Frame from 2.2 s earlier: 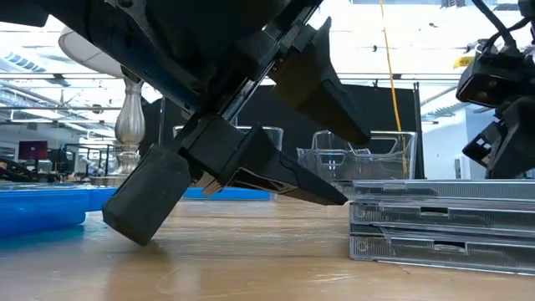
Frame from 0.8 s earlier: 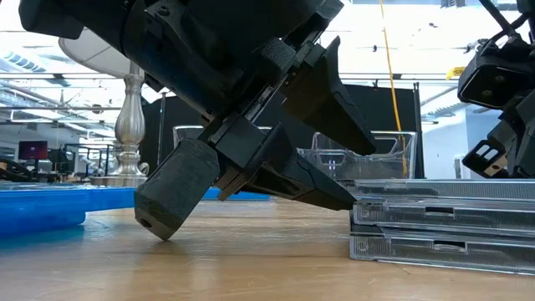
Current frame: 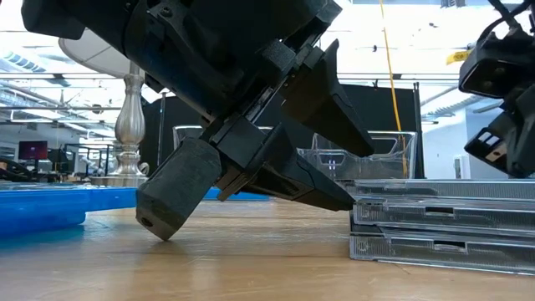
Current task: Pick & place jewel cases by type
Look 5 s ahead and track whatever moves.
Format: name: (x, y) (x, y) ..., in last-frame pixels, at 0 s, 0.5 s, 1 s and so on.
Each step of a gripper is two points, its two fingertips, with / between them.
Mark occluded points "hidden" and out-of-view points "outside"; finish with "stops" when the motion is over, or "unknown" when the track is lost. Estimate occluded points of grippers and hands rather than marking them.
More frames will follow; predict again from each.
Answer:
clear CD jewel case: (447, 189) (446, 189) (445, 189) (439, 188) (433, 184) (436, 171) (439, 152) (429, 147) (406, 115) (376, 37) (349, 0)
clear CD jewel case: (458, 213) (458, 213) (458, 213) (452, 213) (444, 213) (446, 213) (439, 216) (442, 223) (447, 227) stops
clear CD jewel case: (456, 245) (456, 245) (456, 245) (450, 245) (441, 246) stops
left gripper: (354, 205)/(372, 152) (354, 206)/(371, 153) (351, 208)/(369, 156) (351, 209)/(368, 159) (353, 205)/(369, 153) (360, 188)/(370, 143) (352, 166)/(354, 137) (321, 150)/(321, 127) (294, 109)/(293, 90) (282, 34)/(282, 27) (272, 0)/(272, 0)
right gripper: (512, 209)/(520, 212) (514, 211)/(522, 213) (514, 213)/(522, 215) (508, 217)/(516, 220) (502, 219)/(510, 222) (501, 219)/(509, 222) (496, 219)/(504, 222) (487, 216)/(496, 218) (468, 179)/(475, 180) (441, 88)/(452, 65) (411, 22)/(424, 2)

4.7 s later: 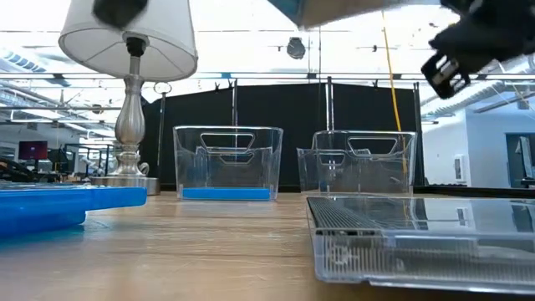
clear CD jewel case: (364, 0) (339, 0) (324, 0) (313, 1) (307, 4) (307, 9) (306, 17) (306, 24) stops
left gripper: (280, 0)/(280, 0) (266, 0)/(266, 0) (261, 0)/(261, 0) (259, 0)/(259, 0) (258, 0)/(258, 0) (259, 2)/(259, 0) (263, 5)/(263, 0) (266, 8)/(266, 0) stops
right gripper: (430, 43)/(443, 4) (399, 7)/(412, 1) (382, 25)/(390, 0) (367, 41)/(374, 0) (359, 38)/(369, 2) (361, 34)/(370, 7) (364, 37)/(372, 15) (366, 40)/(373, 21) (360, 43)/(368, 22) (354, 47)/(364, 23) (349, 52)/(360, 29)

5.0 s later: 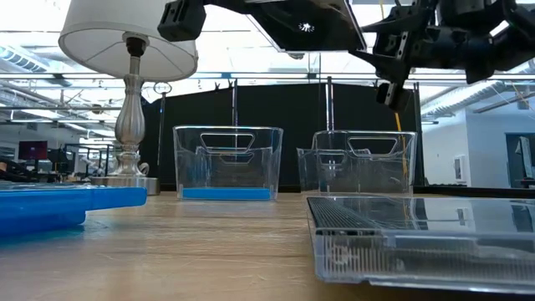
clear CD jewel case: (307, 26) (311, 32) (313, 28) (311, 31) (313, 27) (326, 11) (323, 59) (334, 62) (342, 81) (348, 113) (353, 135)
left gripper: (267, 11)/(267, 0) (269, 18)/(269, 4) (264, 22)/(262, 5) (251, 29)/(249, 1) (239, 7)/(234, 0) (203, 5)/(196, 0) (202, 46)/(198, 28) (215, 26)/(213, 17) (217, 17)/(215, 11) (213, 19)/(211, 12) (212, 21)/(211, 14)
right gripper: (349, 52)/(360, 29) (346, 56)/(361, 34) (349, 45)/(358, 33) (354, 45)/(357, 34) (359, 43)/(359, 33) (368, 32)/(365, 20) (364, 47)/(359, 43) (367, 47)/(363, 42) (368, 64)/(364, 59) (368, 97)/(362, 91) (372, 117)/(365, 113)

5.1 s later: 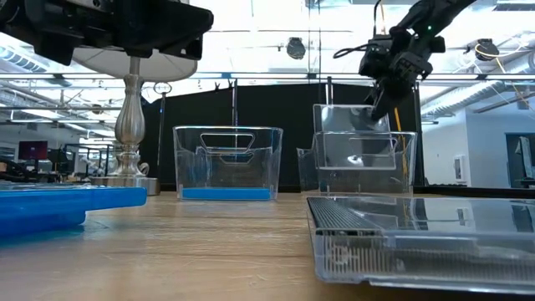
clear CD jewel case: (354, 137) (354, 148) (360, 161) (361, 163) (361, 166) (361, 173) (364, 193) stops
left gripper: (212, 21)/(211, 13) (214, 20)/(212, 13) (214, 20)/(212, 13) (214, 20)/(213, 13) (215, 20)/(213, 13) (215, 20)/(213, 13) (214, 20)/(212, 13) (211, 8)/(209, 5) (209, 0)/(207, 0) outside outside
right gripper: (373, 120)/(366, 115) (376, 127)/(369, 123) (379, 138)/(372, 134) (377, 143)/(371, 139) (376, 148)/(369, 144) (380, 153)/(371, 150) (380, 156)/(359, 152) (386, 77)/(375, 65) (447, 31)/(454, 15) (523, 83)/(530, 72) (533, 147)/(533, 139)

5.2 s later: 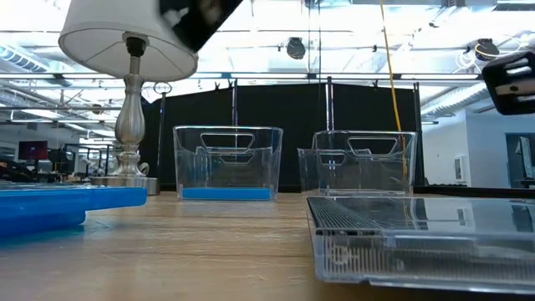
clear CD jewel case: (447, 227) (447, 227) (457, 227) (461, 225) (462, 222) (466, 205) (468, 121) (456, 192) (451, 221) stops
clear CD jewel case: (441, 246) (441, 246) (441, 246) (447, 247) (453, 248) (456, 233) (456, 155) (420, 210) (405, 232) stops
left gripper: outside (238, 184)/(257, 174) (276, 238)/(292, 227) (306, 241)/(319, 232) (330, 227)/(341, 220) (324, 212)/(335, 205) (324, 128)/(332, 120) outside outside outside outside
right gripper: (533, 167)/(533, 159) outside outside outside (533, 222)/(533, 217) (533, 222)/(533, 217) outside (533, 188)/(533, 180) (476, 38)/(468, 0) (334, 0)/(351, 0) (203, 64)/(206, 35)

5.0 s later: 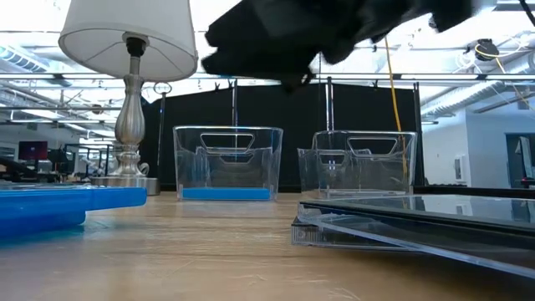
blue plastic disc case: (38, 198) (38, 198) (38, 197) (38, 195) (39, 196) (43, 196) (43, 196) (50, 196) (59, 173) (51, 148) (46, 130)
right gripper: (203, 64)/(206, 35) (190, 98)/(188, 57) (170, 123)/(161, 73) (168, 173)/(153, 130) (163, 193)/(142, 150) (157, 193)/(137, 147) (176, 212)/(155, 177) (173, 213)/(150, 177) (147, 191)/(130, 150) (123, 147)/(113, 119) (121, 121)/(112, 99)

